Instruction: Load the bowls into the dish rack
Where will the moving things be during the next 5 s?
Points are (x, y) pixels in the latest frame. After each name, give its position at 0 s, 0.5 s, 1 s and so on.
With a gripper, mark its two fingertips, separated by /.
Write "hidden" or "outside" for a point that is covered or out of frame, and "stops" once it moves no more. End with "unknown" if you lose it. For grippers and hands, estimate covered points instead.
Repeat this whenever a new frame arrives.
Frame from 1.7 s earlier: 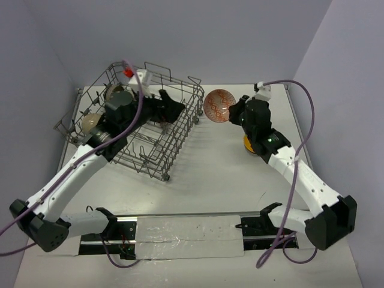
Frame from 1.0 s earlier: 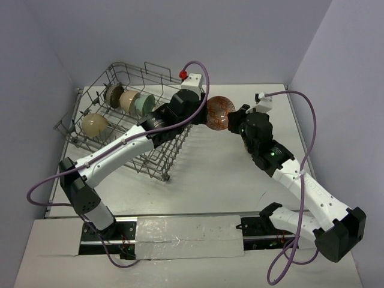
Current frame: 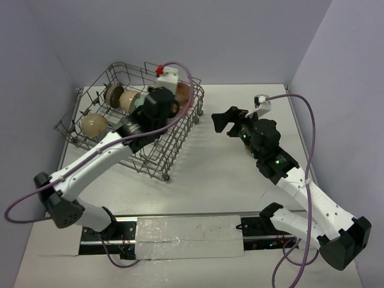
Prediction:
blue zigzag bowl with red patterned interior: (181, 98) (95, 99) (98, 112) (100, 120) (102, 121) (104, 122) (107, 123) (113, 130) (117, 132) hidden (118, 133)
robot's left gripper: (161, 94)/(161, 94) (84, 99)/(84, 99) (94, 106)/(94, 107) (96, 111)/(96, 111) (97, 113)/(97, 113) (100, 114)/(101, 115) (103, 116)/(108, 121) (108, 121)/(119, 129) (109, 123)/(125, 132) (107, 116)/(129, 121) (101, 109)/(124, 105)
robot's right gripper: (214, 114)/(232, 116) (214, 124)/(232, 124) (217, 125)/(235, 124) (218, 125)/(236, 125) (219, 125)/(237, 125) (220, 125)/(238, 125) (221, 124)/(239, 125) (220, 124)/(239, 125) (219, 125)/(237, 125) (216, 126)/(234, 126) (249, 122)/(266, 132)

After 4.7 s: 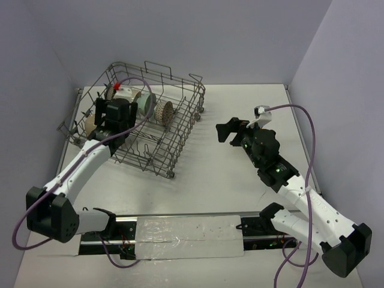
yellow bowl: hidden (257, 141) (257, 141) (257, 140) (258, 138) (226, 122) (206, 117) (200, 114) (160, 106) hidden hidden
robot's left gripper: (101, 114)/(124, 116) (106, 109)/(129, 106) (114, 113)/(136, 111) (117, 114)/(138, 113) (119, 115)/(141, 114) (131, 113)/(151, 113) (175, 116)/(194, 120) (186, 115)/(188, 115) (156, 109)/(158, 109) (112, 114)/(114, 114) (120, 123)/(121, 123)
robot's right gripper: (218, 124)/(237, 126) (256, 128)/(271, 139) (264, 143)/(273, 151) (268, 146)/(269, 148) (269, 144)/(270, 145) (243, 121)/(244, 122) (215, 114)/(216, 114) (213, 112)/(214, 112) (201, 117)/(219, 115) (216, 124)/(237, 124) (226, 128)/(247, 130)

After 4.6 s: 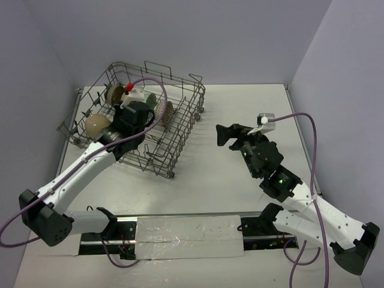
yellow bowl: hidden hidden (132, 127) hidden hidden (139, 142) stops
tan bowl with black interior: hidden hidden (256, 143) (256, 143) (256, 143) (256, 143) (256, 143) (256, 143) (253, 141) (236, 135) (216, 134)
robot's left gripper: (115, 116)/(116, 116) (120, 123)/(122, 123) (126, 125)/(127, 126) (128, 129)/(138, 134) (129, 128)/(147, 136) (122, 122)/(144, 126) (105, 118)/(129, 115) (108, 118)/(133, 118) (121, 116)/(144, 121) (166, 119)/(184, 137) (199, 144)/(201, 168)
robot's right gripper: (218, 125)/(238, 125) (227, 128)/(248, 131) (229, 129)/(250, 132) (229, 129)/(250, 131) (229, 129)/(250, 131) (230, 129)/(251, 133) (257, 130)/(273, 143) (263, 146)/(270, 154) (266, 151)/(267, 152) (242, 135)/(243, 135) (225, 133)/(227, 133)

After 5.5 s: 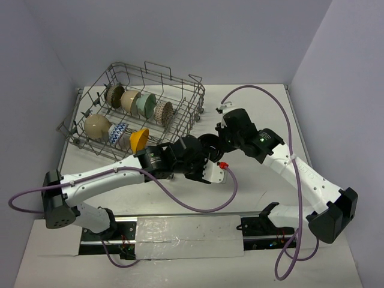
tan bowl with black interior: (209, 148) (208, 149) (208, 150) (207, 148) (188, 118) (162, 93) (161, 98) (167, 111) (172, 117) (173, 121) (175, 122)
robot's left gripper: (207, 157)/(205, 171) (205, 163)/(204, 171) (205, 167)/(204, 167) (204, 168)/(204, 168) (193, 131)/(193, 131) (160, 96)/(160, 96) (162, 101)/(162, 101) (167, 110)/(167, 110) (172, 115)/(172, 115) (174, 119)/(174, 119) (175, 120)/(175, 120)
robot's right gripper: (220, 143)/(221, 143) (217, 145)/(218, 144) (215, 146)/(219, 144) (213, 139)/(234, 133) (238, 119)/(261, 119) (229, 124)/(251, 123) (225, 124)/(247, 122) (223, 125)/(244, 123) stops

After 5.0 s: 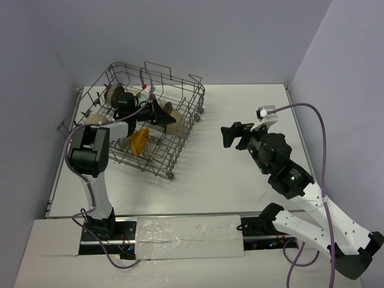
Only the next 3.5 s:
robot's left gripper: (175, 120)/(175, 120) (168, 118)/(170, 117) (166, 122)/(169, 121) (162, 122)/(168, 120) (132, 91)/(148, 88) (64, 101)/(92, 94) (51, 134)/(78, 125) (57, 139)/(83, 130)
robot's right gripper: (222, 127)/(243, 125) (222, 127)/(243, 125) (221, 128)/(242, 125) (221, 128)/(242, 125) (231, 123)/(253, 122) (262, 116)/(288, 120) (284, 122)/(309, 127) (288, 124)/(313, 130)

